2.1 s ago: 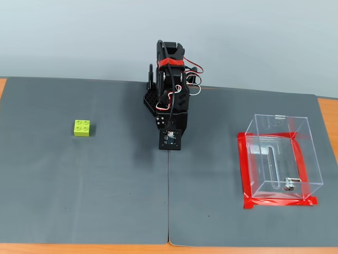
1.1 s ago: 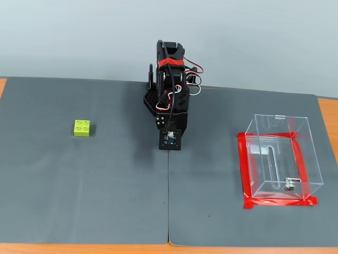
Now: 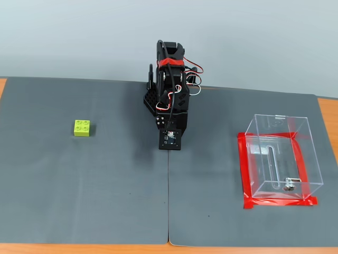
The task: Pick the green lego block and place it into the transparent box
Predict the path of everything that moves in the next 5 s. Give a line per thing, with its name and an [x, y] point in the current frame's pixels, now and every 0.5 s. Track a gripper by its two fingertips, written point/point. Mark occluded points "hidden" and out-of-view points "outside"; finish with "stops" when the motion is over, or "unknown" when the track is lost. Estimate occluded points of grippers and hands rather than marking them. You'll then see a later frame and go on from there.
gripper: [171, 150]/[171, 150] [171, 150]/[171, 150] [171, 150]/[171, 150] [172, 147]/[171, 147] [155, 139]/[155, 139] [116, 124]/[116, 124] [90, 103]/[90, 103] [85, 103]/[85, 103] [74, 113]/[74, 113] [79, 122]/[79, 122] [81, 122]/[80, 116]

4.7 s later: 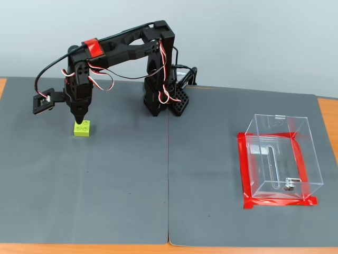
green lego block: [82, 128] [82, 128] [82, 128] [82, 128] [82, 128] [82, 128] [82, 129] [83, 130] [80, 125] [77, 119] [74, 114]
gripper: [80, 124]/[80, 124] [81, 122]/[79, 108] [71, 129]/[69, 114] [80, 136]/[76, 121] [81, 137]/[77, 122] [84, 140]/[81, 125] [85, 138]/[82, 123] [85, 138]/[83, 131] [81, 134]/[80, 127] [61, 116]/[60, 109] [76, 125]/[69, 119]

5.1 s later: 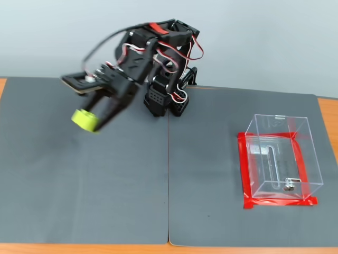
green lego block: [85, 120] [173, 134] [261, 115] [283, 120] [302, 123] [296, 135] [276, 151] stops
gripper: [88, 131]/[80, 125] [185, 144]/[172, 144] [266, 120]/[257, 126] [285, 125]/[277, 131] [304, 122]/[299, 129] [299, 133]/[294, 140] [296, 131]/[287, 145] [298, 129]/[293, 135] [249, 124]/[248, 124] [195, 119]/[195, 119] [189, 111]/[189, 111]

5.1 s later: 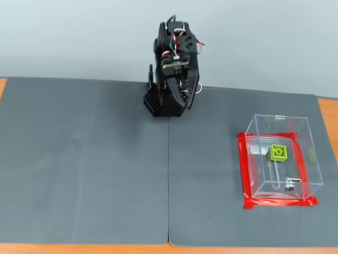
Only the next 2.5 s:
gripper: [188, 111]/[188, 111] [173, 143]/[173, 143] [170, 155]/[170, 155] [179, 157]/[179, 157] [174, 149]/[174, 149] [174, 149]/[174, 149]

